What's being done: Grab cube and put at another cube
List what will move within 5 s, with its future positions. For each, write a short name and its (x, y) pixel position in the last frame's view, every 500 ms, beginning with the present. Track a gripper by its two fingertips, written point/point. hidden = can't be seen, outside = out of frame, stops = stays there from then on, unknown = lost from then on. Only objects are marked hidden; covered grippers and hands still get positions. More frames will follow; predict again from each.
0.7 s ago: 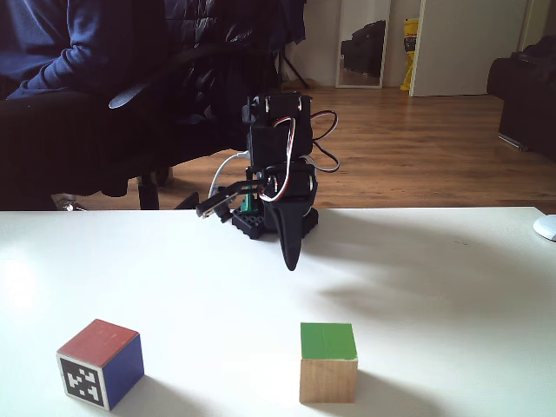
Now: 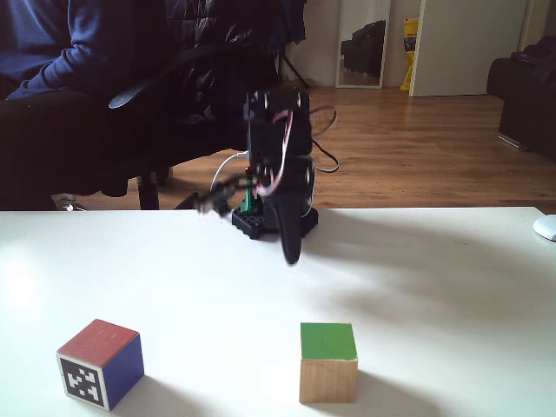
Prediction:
green-topped wooden cube: (328, 362) (328, 362) (328, 362) (328, 362) (328, 362) (328, 363) (319, 362) (309, 361) (231, 301) (142, 249) (111, 262)
gripper: (293, 265)/(294, 264) (329, 248)/(333, 248) (359, 254)/(367, 262) (380, 257)/(391, 269) (352, 300)/(355, 329) (341, 333)/(346, 374) (336, 357)/(341, 406) (335, 361)/(337, 389) (254, 309)/(237, 322) (166, 261)/(133, 263) (119, 277)/(79, 282)

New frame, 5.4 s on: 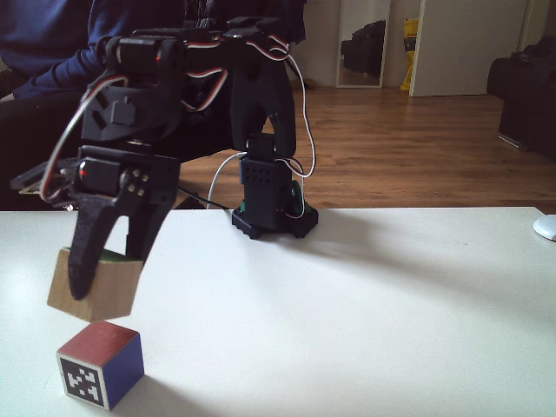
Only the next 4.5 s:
green-topped wooden cube: (96, 282) (103, 305) (101, 316) stops
gripper: (123, 293)/(83, 302) (131, 311)/(89, 327) (135, 312)/(78, 335) (144, 296)/(72, 325) (222, 227)/(180, 234) (288, 275)/(285, 280) (296, 270)/(298, 268) (288, 268)/(288, 268) (283, 268)/(283, 268) (275, 268)/(275, 268)

